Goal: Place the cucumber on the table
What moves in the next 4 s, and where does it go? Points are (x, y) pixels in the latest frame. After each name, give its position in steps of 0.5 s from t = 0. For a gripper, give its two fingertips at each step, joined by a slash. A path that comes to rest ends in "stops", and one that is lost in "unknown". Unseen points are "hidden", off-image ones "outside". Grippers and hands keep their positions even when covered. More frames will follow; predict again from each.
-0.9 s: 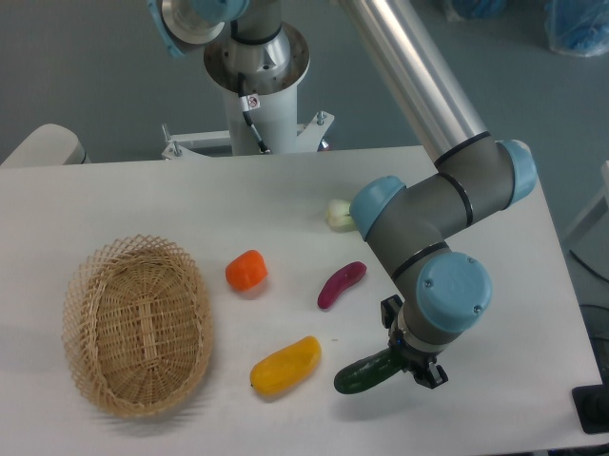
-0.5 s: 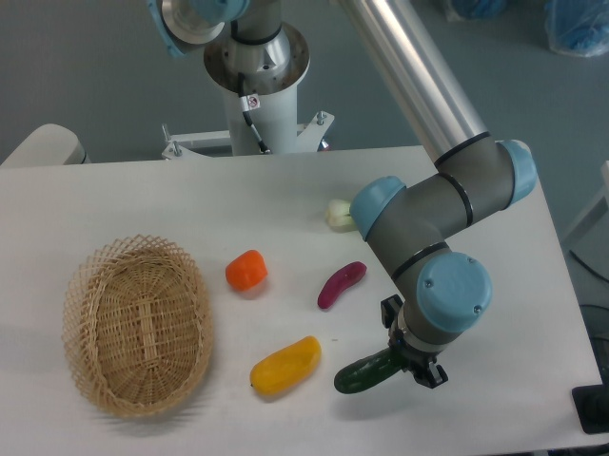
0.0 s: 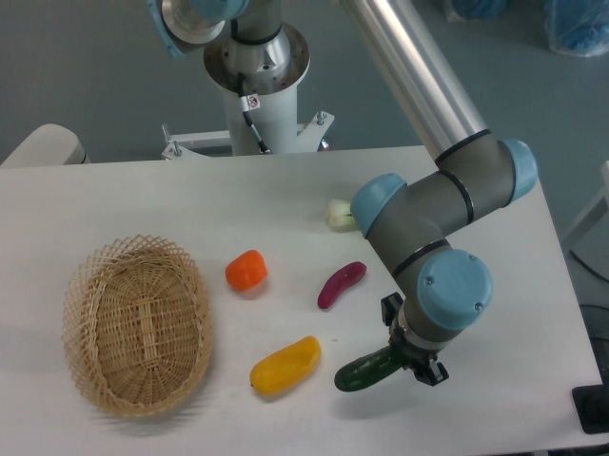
dark green cucumber: (379, 364) (358, 319) (330, 267) (297, 235) (277, 227) stops
gripper: (407, 359)/(400, 348) (385, 317)/(381, 308) (358, 259)/(355, 250) (318, 236)/(318, 226) (294, 234)/(294, 224) (290, 241)/(293, 207) (300, 254)/(302, 209) (333, 270)/(332, 223) (380, 301)/(371, 252)

